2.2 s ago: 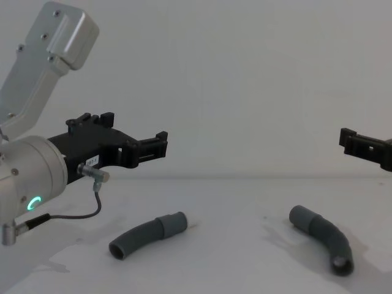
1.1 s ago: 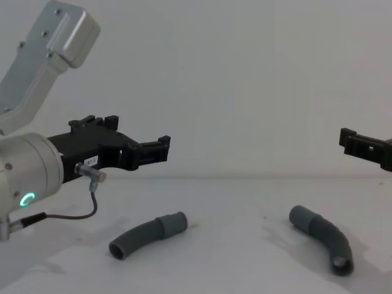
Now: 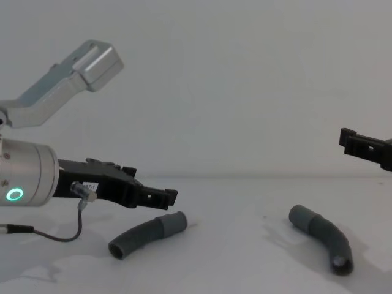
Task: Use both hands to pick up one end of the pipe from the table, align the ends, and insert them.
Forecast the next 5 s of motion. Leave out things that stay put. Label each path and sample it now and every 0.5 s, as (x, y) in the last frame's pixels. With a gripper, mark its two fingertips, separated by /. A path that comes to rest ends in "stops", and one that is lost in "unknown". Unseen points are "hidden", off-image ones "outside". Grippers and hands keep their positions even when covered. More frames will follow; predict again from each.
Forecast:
robot's left gripper: (135, 173)/(174, 196) (135, 188)/(173, 210) (136, 198)/(172, 221) (140, 205)/(174, 228) (143, 213)/(176, 236) (149, 214)/(176, 231) (156, 217)/(168, 225) stops
robot's right gripper: (344, 137)/outside (344, 137)/outside (344, 137)/outside (344, 137)/outside (344, 137)/outside (344, 137)/outside (344, 137)/outside (344, 137)/outside (344, 137)/outside (329, 150)/(383, 137) (302, 181)/(353, 164)

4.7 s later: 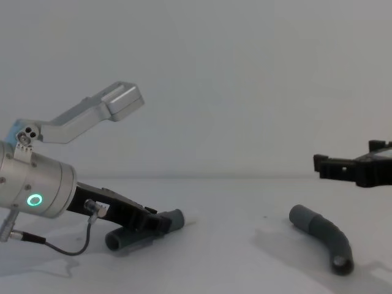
gray corrugated hose with white connector: (149, 227) (149, 227) (149, 227) (149, 227) (149, 227) (149, 227) (149, 227) (149, 227) (149, 227) (153, 210) (159, 181)
gray corrugated hose with socket end: (326, 235) (326, 235) (326, 235) (326, 235) (326, 235) (326, 235) (326, 235) (321, 236) (317, 237) (314, 219) (309, 188)
robot's left gripper: (156, 216)/(168, 224) (156, 216)/(168, 224) (156, 216)/(168, 224) (156, 216)/(168, 224) (156, 216)/(168, 224) (156, 216)/(168, 224) (156, 216)/(168, 224) (156, 216)/(168, 224) (156, 216)/(168, 224) (159, 211)/(170, 219) (169, 164)/(180, 172)
robot's right gripper: (317, 163)/(369, 147) (295, 189)/(346, 174) (291, 207)/(341, 194) (289, 223)/(337, 211) (289, 232)/(336, 220) (290, 237)/(336, 226) (291, 238)/(333, 229) (300, 237)/(323, 232) (306, 236)/(319, 233) (305, 230)/(317, 228) (298, 189)/(310, 186)

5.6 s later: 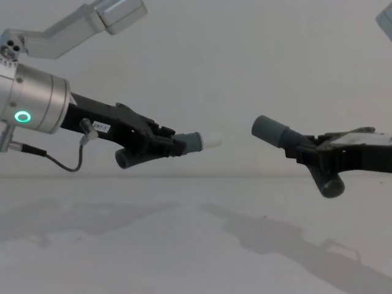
gray corrugated hose with white connector: (167, 147) (163, 140) (163, 139) (164, 141) (165, 146) (168, 149) (170, 150) (172, 151) (174, 152) (176, 155) (177, 156)
gray corrugated hose with socket end: (302, 151) (300, 157) (302, 166) (307, 175) (309, 178) (309, 176) (306, 174) (304, 171) (301, 168) (299, 165) (298, 164)
robot's left gripper: (175, 136)/(183, 146) (171, 129)/(177, 141) (175, 122)/(178, 135) (176, 127)/(178, 141) (176, 132)/(177, 146) (179, 135)/(180, 149) (181, 136)/(182, 150) (183, 137)/(183, 151) (185, 138)/(185, 152) (187, 141)/(187, 156) (188, 142)/(187, 156)
robot's right gripper: (288, 150)/(299, 144) (282, 153)/(290, 145) (285, 172)/(289, 162) (289, 177)/(293, 167) (291, 181)/(294, 171) (291, 179)/(295, 169) (288, 177)/(293, 168) (286, 175)/(291, 166) (283, 171)/(288, 162) (281, 167)/(285, 158) (280, 165)/(284, 157)

